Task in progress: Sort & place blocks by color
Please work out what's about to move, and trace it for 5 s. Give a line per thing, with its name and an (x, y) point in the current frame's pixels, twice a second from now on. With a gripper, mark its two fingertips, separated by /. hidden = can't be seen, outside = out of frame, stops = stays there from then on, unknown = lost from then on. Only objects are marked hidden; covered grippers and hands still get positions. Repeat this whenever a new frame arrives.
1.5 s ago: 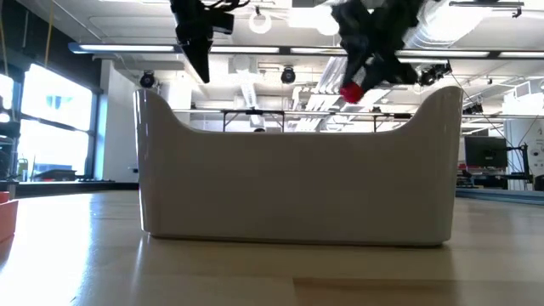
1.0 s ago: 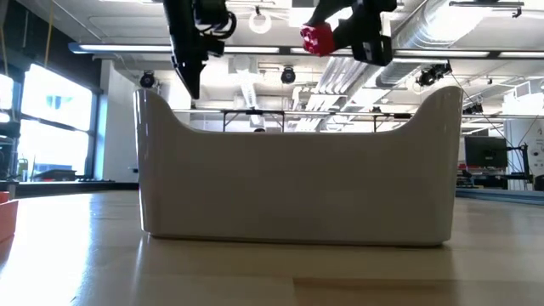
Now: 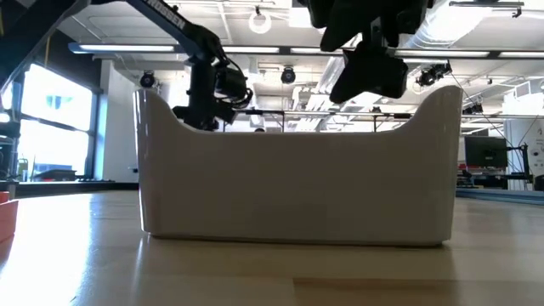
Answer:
robot's left gripper: (197, 155)/(190, 155) (211, 158)/(198, 156) (209, 169)/(195, 168) (202, 187)/(187, 188) (200, 191)/(191, 193) (202, 172)/(199, 174) (247, 115)/(247, 115) (265, 135)/(266, 137) (261, 138)/(265, 142) (249, 114)/(252, 115) (226, 89)/(225, 83)
robot's right gripper: (328, 55)/(336, 100) (349, 77)/(351, 114) (342, 85)/(346, 118) (347, 93)/(350, 124) (344, 96)/(351, 126) (345, 91)/(358, 125) (333, 93)/(347, 124) (340, 94)/(356, 124) (362, 98)/(382, 127) (417, 84)/(439, 101) (471, 101)/(491, 106)

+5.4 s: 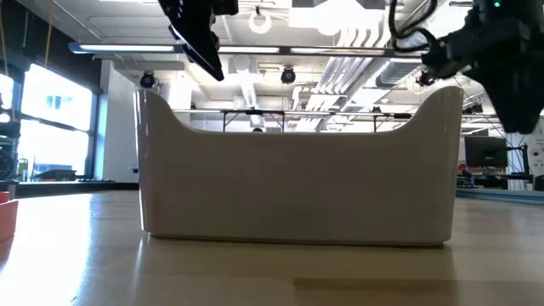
red studded block: hidden hidden hidden hidden (496, 126) (375, 46) (342, 94) hidden hidden hidden hidden
long red block: (4, 218) (4, 218) (4, 218) (4, 218) (4, 218) (4, 218) (4, 218) hidden hidden hidden (128, 11)
robot's left gripper: (222, 79)/(219, 70) (205, 70)/(201, 54) (200, 66)/(197, 46) (181, 58)/(181, 33) (125, 41)/(110, 5) (77, 66)/(8, 34) (51, 83)/outside (23, 165)/outside (25, 226)/outside outside (61, 50)/(10, 46)
robot's right gripper: (511, 132)/(526, 132) outside outside outside (497, 139)/(501, 146) (344, 22)/(348, 42) (329, 58)/(333, 79) (314, 33)/(329, 86) (309, 27)/(326, 82) (302, 29)/(322, 82) (290, 42)/(313, 87)

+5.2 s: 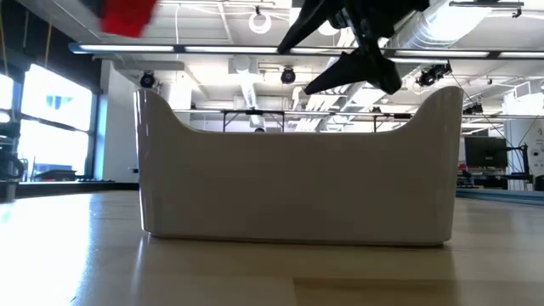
long red block: (128, 11) (238, 56) (263, 117) hidden hidden hidden hidden hidden hidden hidden hidden
robot's left gripper: (142, 21)/(112, 18) (235, 69)/(226, 69) (258, 115)/(251, 116) (269, 109)/(266, 105) (246, 23)/(244, 9) (177, 34)/(175, 19) (150, 58)/(141, 42) (143, 90)/(133, 74) (145, 90)/(139, 76) stops
robot's right gripper: (281, 54)/(305, 91) (281, 38)/(301, 60) (290, 34)/(308, 48) (298, 59)/(315, 69) (295, 58)/(311, 68) (296, 56)/(313, 68) (292, 46)/(309, 62) (302, 41)/(319, 58) (361, 24)/(373, 39) (394, 43)/(395, 62) (409, 70)/(408, 88)

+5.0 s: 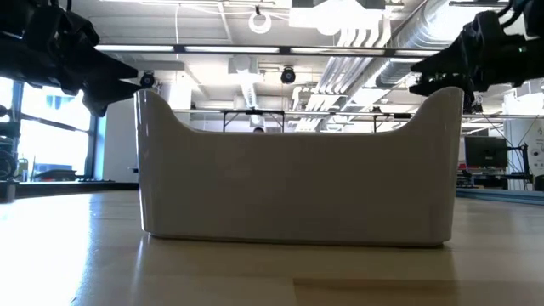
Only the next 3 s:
robot's right gripper: (409, 70)/(408, 88) (409, 97)/(409, 115) stops

